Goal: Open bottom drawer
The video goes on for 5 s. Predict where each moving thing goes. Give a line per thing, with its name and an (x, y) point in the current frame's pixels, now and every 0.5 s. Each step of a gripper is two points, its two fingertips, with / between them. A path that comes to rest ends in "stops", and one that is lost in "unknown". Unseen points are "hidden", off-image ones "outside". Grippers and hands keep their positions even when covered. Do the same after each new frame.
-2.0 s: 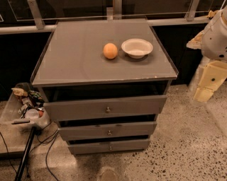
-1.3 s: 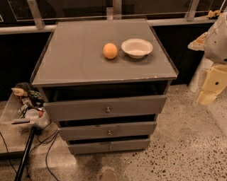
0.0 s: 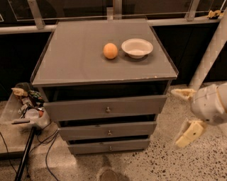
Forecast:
robot gripper with yellow fingers: (171, 92)/(177, 146) (167, 98)/(167, 151) (162, 105)/(157, 156) (157, 106)/(152, 154) (154, 110)/(148, 153) (151, 113)/(148, 156) (146, 117)/(146, 158) (144, 119)/(144, 160) (142, 123)/(143, 162) (142, 127)/(142, 164) (141, 131)/(141, 166)

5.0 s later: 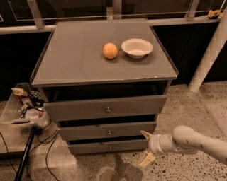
robot gripper with yellow fingers: (141, 131)/(141, 166) (139, 135)/(139, 170) (137, 140)/(137, 173) (137, 141)/(136, 174) (136, 142)/(134, 173) (135, 142)/(133, 172) (134, 142)/(132, 171) (133, 139)/(130, 167) (134, 137)/(129, 164) (134, 137)/(128, 162) (134, 137)/(127, 161)

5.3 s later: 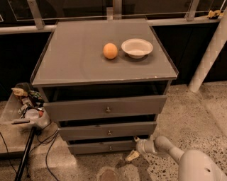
gray wooden drawer with metal knob: (109, 146) (109, 146) (109, 146) (109, 147) (109, 148) (109, 148) (109, 149) stops
robot gripper with yellow fingers: (134, 136)/(126, 160) (133, 136)/(125, 153) (131, 137)/(126, 148) (129, 138)/(127, 146) (129, 139)/(127, 147) (129, 140)/(127, 148) (129, 142)/(128, 150) (129, 146)/(129, 152) (129, 147)/(129, 153) (130, 146)/(128, 157) (129, 147)/(129, 153)

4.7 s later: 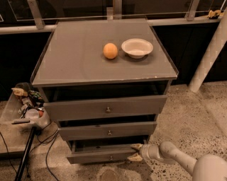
robot gripper with yellow fingers: (131, 146)/(128, 158) (129, 147)/(129, 153) (130, 150)/(129, 156) (132, 155)/(132, 159) (137, 166)/(137, 168) (137, 170)/(137, 173) (124, 157)/(124, 159) (125, 147)/(121, 170) (127, 143)/(121, 175) (127, 142)/(121, 174) (129, 144)/(123, 175)

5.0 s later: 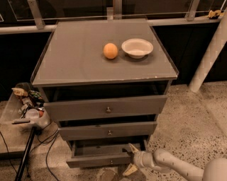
gray wooden drawer with metal knob: (110, 153) (110, 153) (110, 153) (110, 153) (110, 154) (110, 156) stops
robot gripper with yellow fingers: (129, 144)/(123, 175) (132, 144)/(126, 175) (132, 143)/(126, 173) (130, 144)/(126, 169) (128, 148)/(125, 162) (127, 154)/(126, 165) (127, 157)/(127, 167) (128, 158)/(127, 168) (129, 159)/(128, 168) (131, 157)/(128, 168) (132, 153)/(128, 168)

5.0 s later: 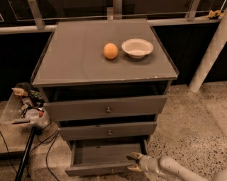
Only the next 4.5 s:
robot gripper with yellow fingers: (132, 153)/(128, 168) (132, 157)/(129, 168) (133, 159)/(130, 169) (133, 161)/(130, 171) (134, 163)/(132, 172) (135, 166)/(134, 170) (135, 167)/(135, 170) (136, 165)/(134, 171) (138, 161)/(133, 177) (142, 155)/(137, 180)

